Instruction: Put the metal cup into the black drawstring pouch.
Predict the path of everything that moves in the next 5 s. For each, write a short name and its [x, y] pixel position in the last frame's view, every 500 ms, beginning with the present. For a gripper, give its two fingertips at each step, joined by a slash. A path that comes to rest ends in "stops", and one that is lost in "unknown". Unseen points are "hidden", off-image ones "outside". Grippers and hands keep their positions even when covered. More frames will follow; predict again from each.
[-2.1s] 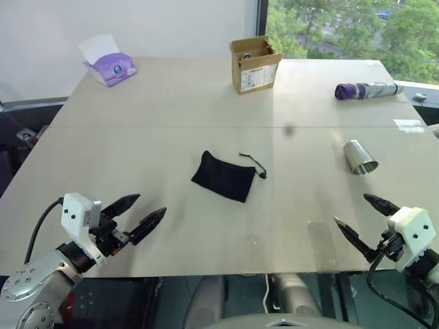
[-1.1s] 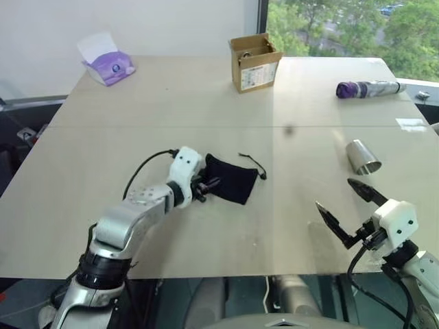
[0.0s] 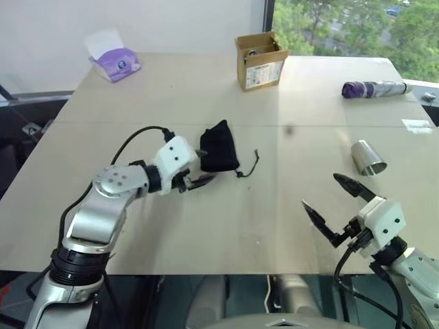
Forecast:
black drawstring pouch: [219, 148] [220, 147] [228, 142] [234, 140] [239, 137] [253, 133] [254, 128] [247, 138] [241, 151] [226, 163] [208, 150]
metal cup: [364, 157] [364, 157] [364, 157] [364, 156] [354, 149] [300, 132] [270, 143] hidden hidden hidden hidden
left gripper: [208, 153]/[216, 175] [206, 148]/[213, 162] [217, 147]/[220, 151] [223, 139]/[225, 142] [229, 134]/[230, 137] [247, 130]/[249, 132] [256, 126]/[257, 130] [254, 144]/[256, 147] [253, 156]/[254, 159] [237, 150]/[237, 155] [217, 135]/[218, 139]
right gripper: [302, 200]/[333, 174] [306, 203]/[339, 182] [322, 192]/[356, 179] [344, 171]/[370, 166] [347, 155]/[357, 154] [294, 146]/[305, 144] [267, 156]/[276, 152] [259, 156]/[266, 151] [247, 159]/[252, 153] [235, 171]/[242, 160] [248, 163]/[264, 143]

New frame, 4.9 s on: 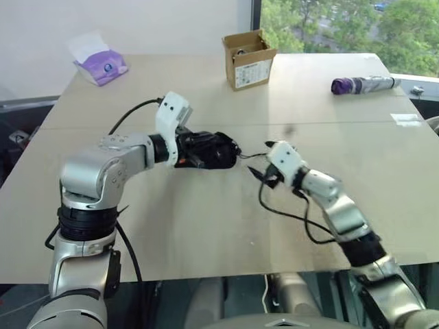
black drawstring pouch: [208, 151] [207, 148] [219, 156] [230, 165] [231, 163] [228, 155] [226, 146] [222, 141] [222, 151] [245, 169] [246, 170]
left gripper: [217, 136]/[219, 141] [213, 131]/[215, 135] [213, 130]/[222, 138] [210, 127]/[228, 140] [213, 131]/[227, 146] [217, 131]/[226, 141] [222, 130]/[225, 135] [219, 126]/[220, 130] [219, 138]/[221, 143] [268, 130]/[278, 147] [288, 137]/[291, 146]
right gripper: [247, 166]/[265, 143] [254, 150]/[257, 146] [263, 159]/[271, 151] [266, 171]/[279, 157] [268, 175]/[284, 159] [267, 173]/[286, 155] [266, 172]/[288, 152] [245, 158]/[261, 145] [287, 130]/[289, 126] [289, 110]/[292, 105] [288, 110]/[291, 105]

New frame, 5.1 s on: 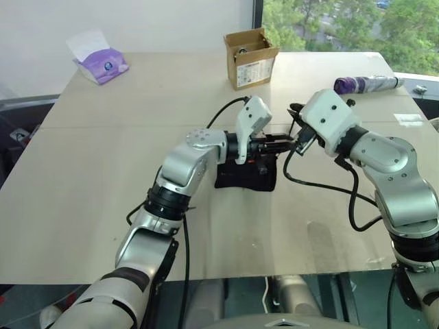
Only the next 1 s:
black drawstring pouch: [246, 170] [242, 170] [235, 170]
left gripper: [292, 138]/[294, 145] [273, 136]/[280, 146] [235, 124]/[254, 138]
right gripper: [288, 110]/[291, 105] [302, 132]/[311, 124] [308, 180]/[327, 163]

